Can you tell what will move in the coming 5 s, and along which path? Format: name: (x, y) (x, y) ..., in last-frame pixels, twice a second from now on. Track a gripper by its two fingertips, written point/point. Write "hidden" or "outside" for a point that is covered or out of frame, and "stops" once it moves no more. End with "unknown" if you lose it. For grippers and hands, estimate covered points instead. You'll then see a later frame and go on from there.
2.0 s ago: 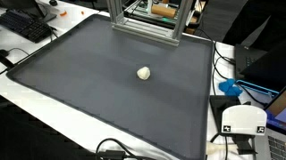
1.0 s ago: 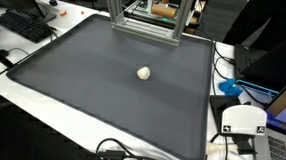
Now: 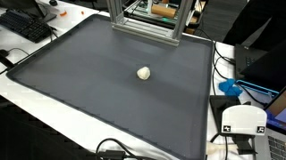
wooden dough roller: (164, 8) (164, 8) (164, 8) (164, 8) (164, 8) (164, 7) (163, 5) (162, 3) (164, 11) (167, 21) (168, 25)

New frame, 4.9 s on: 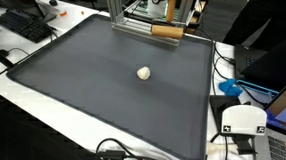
wooden dough roller: (168, 24) (167, 26) (156, 36) (147, 48) (141, 57) (140, 62) (139, 62) (139, 62) (139, 61) (140, 60) (141, 58)
gripper: outside outside (152, 5)/(169, 8) (141, 21)/(159, 24) (136, 33)/(152, 37) (134, 40)/(150, 43) (133, 40)/(149, 44) (134, 38)/(150, 42) (134, 38)/(150, 42) (133, 35)/(148, 39) (136, 35)/(150, 38)

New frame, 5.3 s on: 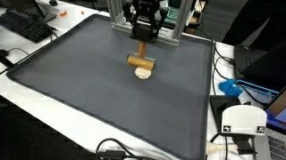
wooden dough roller: (141, 57) (143, 58) (145, 59) (144, 62) (144, 65) (143, 67) (144, 65) (144, 63) (145, 61) (147, 59) (149, 57)
gripper: (136, 35)/(150, 38) (136, 33)/(150, 37) (139, 35)/(154, 38) (138, 42)/(154, 44) (138, 45)/(153, 47) (140, 40)/(154, 43) (140, 40)/(154, 43) (142, 35)/(155, 38) (143, 34)/(156, 37) (144, 32)/(157, 34) (146, 30)/(158, 32)

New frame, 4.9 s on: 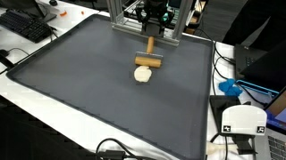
wooden dough roller: (149, 56) (149, 61) (148, 64) (147, 66) (150, 63) (152, 59) (153, 59) (152, 60) (152, 62) (151, 64) (151, 68)
gripper: (146, 30)/(158, 32) (146, 34)/(159, 36) (146, 37)/(159, 39) (146, 42)/(159, 44) (149, 37)/(161, 39) (150, 32)/(162, 34) (150, 31)/(162, 32) (149, 31)/(163, 33) (149, 34)/(162, 36) (149, 36)/(162, 38) (149, 40)/(162, 42)

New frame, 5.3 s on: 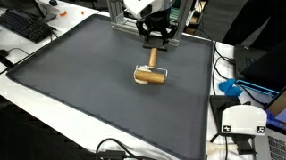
wooden dough roller: (151, 70) (151, 68) (152, 65) (153, 62) (153, 60) (150, 61) (147, 63) (148, 65) (150, 65) (152, 62) (152, 59)
gripper: (149, 42)/(162, 43) (149, 40)/(162, 41) (149, 36)/(162, 37) (150, 33)/(162, 34) (149, 32)/(162, 33) (148, 33)/(162, 35) (148, 33)/(161, 37) (152, 37)/(165, 41) (155, 37)/(167, 41) (157, 34)/(169, 37) (155, 33)/(168, 36)

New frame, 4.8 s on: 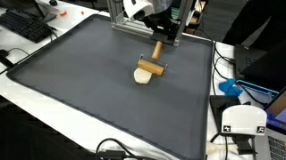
wooden dough roller: (153, 61) (152, 56) (155, 36) (157, 21) (158, 8) (160, 3) (163, 2) (164, 4) (165, 6) stops
gripper: (156, 33)/(169, 37) (151, 26)/(165, 28) (150, 2)/(166, 3) outside outside outside outside outside outside outside outside

